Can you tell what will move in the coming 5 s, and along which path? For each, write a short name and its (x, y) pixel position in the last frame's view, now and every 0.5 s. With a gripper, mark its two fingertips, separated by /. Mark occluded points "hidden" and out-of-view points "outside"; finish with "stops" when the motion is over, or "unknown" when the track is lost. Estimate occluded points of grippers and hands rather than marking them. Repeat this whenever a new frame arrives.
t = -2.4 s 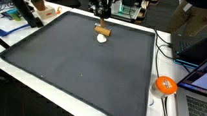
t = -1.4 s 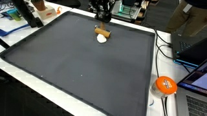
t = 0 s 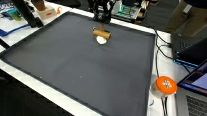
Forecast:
wooden roller: (102, 32) (102, 32) (101, 34) (100, 37) (95, 42) (100, 15) (103, 9) hidden hidden (110, 1) (104, 2)
gripper: (97, 18)/(104, 20) (96, 20)/(103, 21) (96, 21)/(103, 22) (94, 24)/(102, 25) (90, 23)/(98, 25) outside outside outside outside outside outside

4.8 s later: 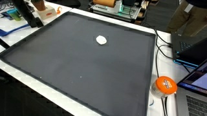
wooden roller: (105, 2) (102, 3) (99, 4) (97, 5) (97, 6) (94, 7) (92, 10) (91, 13) (91, 16) (90, 19) (90, 21)
gripper: outside outside outside outside outside outside outside outside outside outside outside/(90, 1)

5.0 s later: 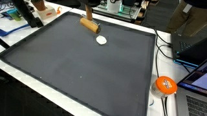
wooden roller: (90, 21) (91, 21) (92, 21) (91, 23) (89, 28) (89, 31) (90, 31) (90, 31) (91, 33) (93, 35) (93, 36)
gripper: outside/(90, 1) outside/(90, 0) outside/(92, 0) outside/(92, 3) (79, 7)/(87, 11) (78, 9)/(85, 14) (78, 9)/(86, 13) (78, 11)/(86, 16) (79, 17)/(86, 21) (80, 19)/(87, 23) (81, 22)/(88, 27)

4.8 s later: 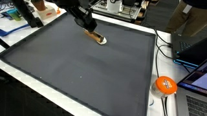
wooden roller: (93, 35) (93, 38) (92, 39) (92, 39) (91, 32) (99, 21) (106, 13) (100, 14) (95, 14) (99, 8) (97, 9)
gripper: (80, 21)/(88, 25) (80, 24)/(87, 28) (79, 25)/(86, 29) (79, 25)/(86, 29) (76, 12)/(84, 17) outside outside outside outside outside outside

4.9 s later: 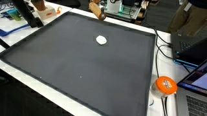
wooden roller: (97, 9) (97, 11) (98, 13) (96, 13) (92, 17) (92, 18) (96, 20) (100, 21) (103, 22) (104, 19) (103, 14)
gripper: outside outside outside outside outside outside outside outside outside/(110, 0) (102, 2)/(110, 4) (101, 4)/(108, 6)

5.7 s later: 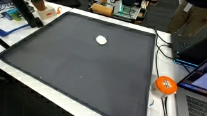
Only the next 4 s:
wooden roller: (103, 8) (103, 11) (106, 13) (114, 19) (110, 25) (104, 31) (104, 34) (106, 37) (105, 37)
gripper: outside outside outside outside/(116, 1) outside/(116, 4) (104, 11)/(101, 15) (105, 16)/(103, 19) (106, 19)/(105, 23) (105, 20)/(103, 23)

